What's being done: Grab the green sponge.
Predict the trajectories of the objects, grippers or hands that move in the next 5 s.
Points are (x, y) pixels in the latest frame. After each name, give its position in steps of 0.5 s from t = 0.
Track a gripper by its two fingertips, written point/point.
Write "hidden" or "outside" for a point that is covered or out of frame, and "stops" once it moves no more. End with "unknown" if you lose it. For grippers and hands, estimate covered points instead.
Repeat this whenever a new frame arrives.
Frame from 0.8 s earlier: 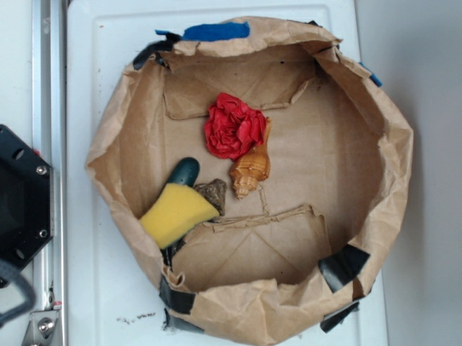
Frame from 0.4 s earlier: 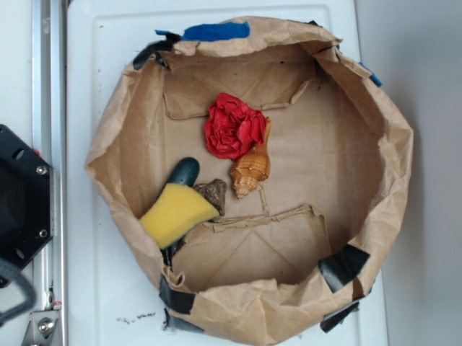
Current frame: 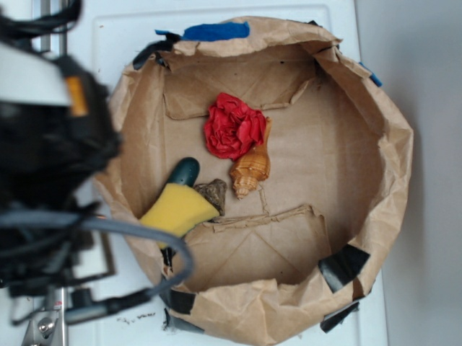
yellow and green sponge: (178, 214) (178, 214) (178, 214) (178, 214) (178, 214) (178, 214) (178, 214) (178, 214) (178, 221) (175, 226) (173, 228)
black robot gripper: (90, 245)/(83, 137) (149, 234)/(133, 141) (182, 227)/(161, 144) (178, 227)/(156, 146) (175, 225)/(152, 155) (230, 205)/(183, 137) (240, 206)/(194, 141) (225, 225)/(182, 163) (211, 243)/(169, 182) (197, 246)/(161, 195) (187, 242)/(158, 204)

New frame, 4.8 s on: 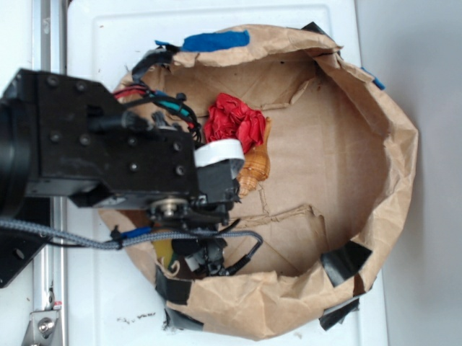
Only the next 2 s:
yellow and green sponge: (173, 228) (172, 227) (170, 227) (173, 197) (183, 152)
black robot gripper: (189, 243)/(157, 202) (185, 240)/(161, 208) (180, 236)/(165, 213) (187, 211)/(172, 186) (206, 173)/(190, 143)

